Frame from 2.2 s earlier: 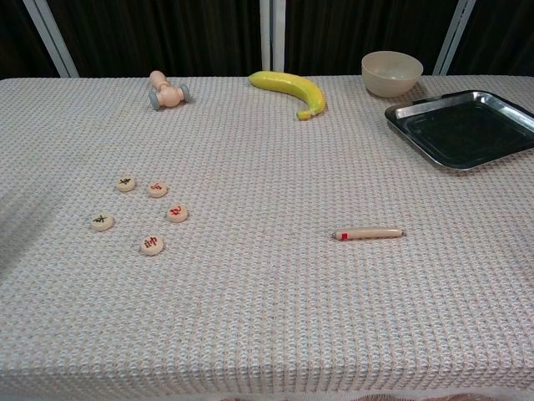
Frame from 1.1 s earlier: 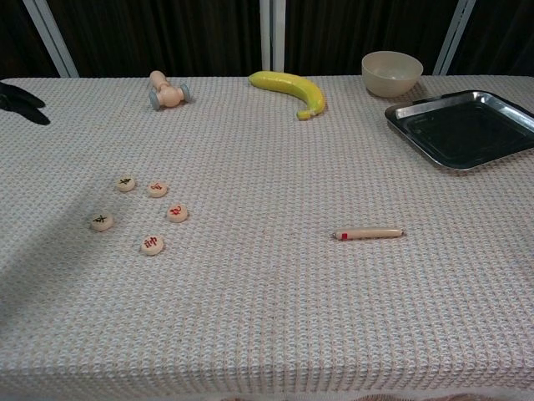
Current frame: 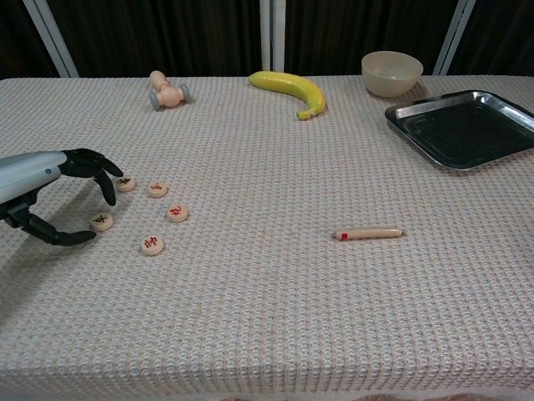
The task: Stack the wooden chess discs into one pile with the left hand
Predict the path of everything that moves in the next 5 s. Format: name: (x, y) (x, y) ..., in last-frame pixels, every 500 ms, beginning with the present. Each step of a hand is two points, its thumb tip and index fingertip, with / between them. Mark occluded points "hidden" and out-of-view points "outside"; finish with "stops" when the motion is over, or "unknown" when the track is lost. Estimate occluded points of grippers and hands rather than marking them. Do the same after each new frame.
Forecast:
wooden chess disc with black character: (102, 221) (102, 221) (104, 212) (124, 180) stops
wooden chess disc with red character: (157, 190) (157, 190) (157, 190) (157, 190) (157, 190) (157, 190) (157, 190) (157, 190) (157, 189) (151, 182) (128, 166)
left five-fingered robot hand: (95, 234)/(113, 205) (100, 232)/(109, 212) (104, 223)/(113, 203) (124, 189)/(132, 170) (128, 186)/(135, 169) (125, 188)/(133, 171) (129, 187)/(142, 166) (148, 195)/(164, 171) (157, 199)/(170, 178) (151, 191)/(159, 175) (130, 175)/(137, 159)

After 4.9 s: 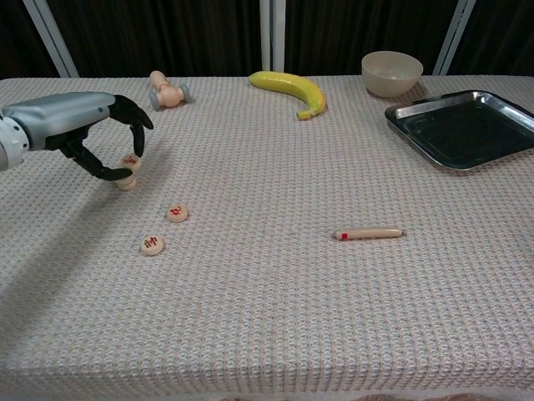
wooden chess disc with red character: (130, 163) (124, 171) (120, 174) (121, 172) (121, 172) hidden hidden hidden (121, 172) stops
wooden chess disc with red character: (177, 213) (177, 213) (177, 213) (177, 213) (177, 213) (177, 213) (177, 213) (175, 205) (164, 185) (128, 153) (121, 163)
left five-fingered robot hand: (132, 172)/(139, 155) (124, 180)/(132, 165) (121, 183)/(131, 166) (129, 184)/(148, 160) (156, 200)/(177, 174) (175, 220)/(194, 198) (174, 223)/(189, 203) (172, 215)/(184, 196) (163, 195)/(172, 177) (128, 162)/(135, 145) (121, 173)/(128, 156)

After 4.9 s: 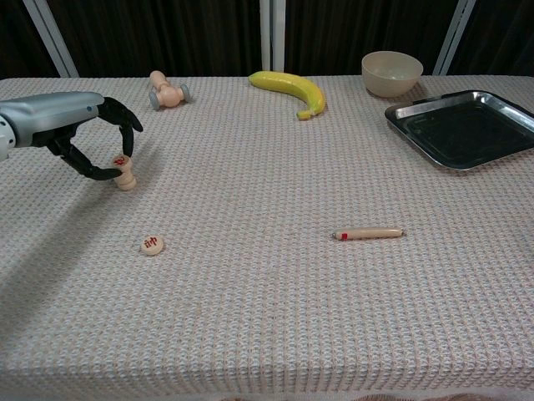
wooden chess disc with red character: (152, 245) (152, 245) (152, 245) (152, 245) (152, 245) (151, 245) (149, 248) (146, 230) (140, 183) (126, 159) (116, 157)
left five-fingered robot hand: (121, 172)/(128, 155) (120, 175)/(128, 159) (115, 173)/(126, 156) (129, 188)/(152, 161) (138, 260)/(165, 230) (139, 261)/(161, 235) (144, 263)/(161, 242) (144, 243)/(157, 224) (139, 196)/(150, 177) (126, 170)/(135, 153) (117, 167)/(124, 152)

